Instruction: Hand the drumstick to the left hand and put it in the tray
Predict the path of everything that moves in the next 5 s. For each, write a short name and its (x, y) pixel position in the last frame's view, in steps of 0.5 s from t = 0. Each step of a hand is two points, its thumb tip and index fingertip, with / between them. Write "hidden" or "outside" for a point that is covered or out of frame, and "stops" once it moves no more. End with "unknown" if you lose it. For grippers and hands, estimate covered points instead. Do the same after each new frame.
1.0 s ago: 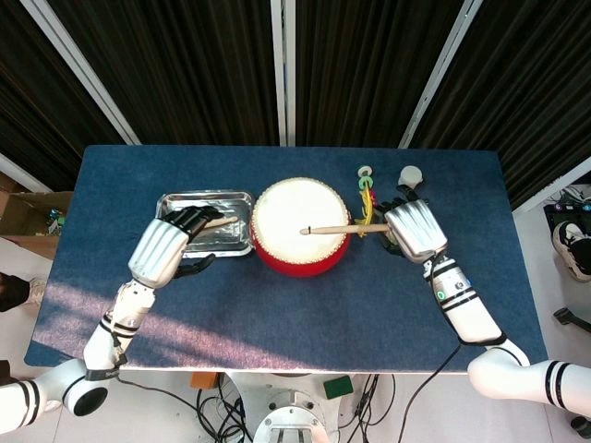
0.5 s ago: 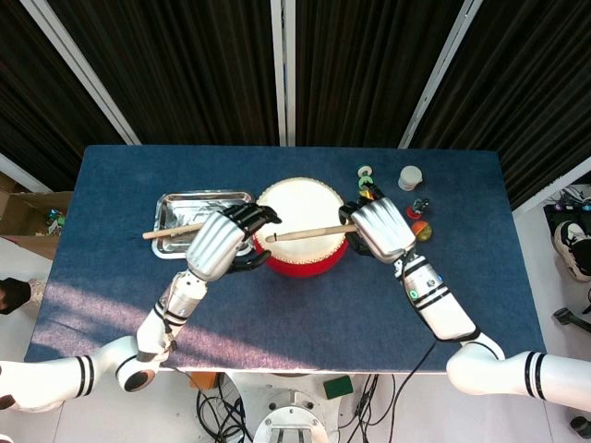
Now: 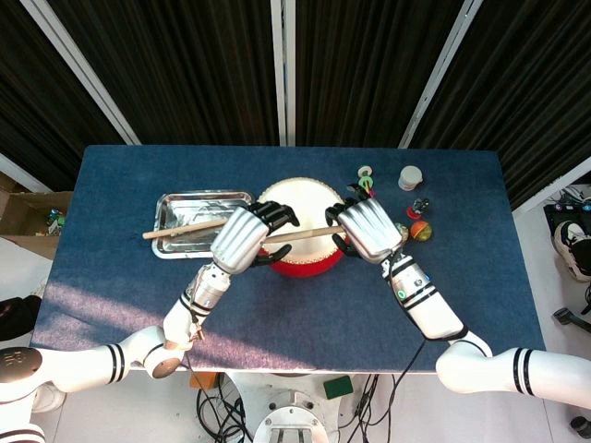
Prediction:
wooden drumstick: (303, 234) (299, 236) (299, 238) (298, 240) (295, 242) (294, 243) (291, 239) (265, 220) (192, 206) (203, 223) (203, 227)
left robot hand: (291, 246)/(298, 224) (293, 245)/(295, 230) (293, 245)/(295, 232) (295, 246)/(297, 234) (297, 248)/(299, 237) (297, 249)/(298, 239) (290, 247)/(289, 236) (248, 234)/(248, 222) (173, 229)/(177, 217) (188, 238)/(191, 226) (187, 240)/(189, 224)
right robot hand: (333, 235)/(329, 223) (329, 236)/(324, 225) (328, 236)/(324, 226) (328, 236)/(324, 226) (327, 238)/(323, 228) (325, 240)/(322, 229) (334, 242)/(321, 204) (360, 243)/(345, 176) (418, 255)/(419, 185) (432, 267)/(438, 195) (439, 269)/(451, 197)

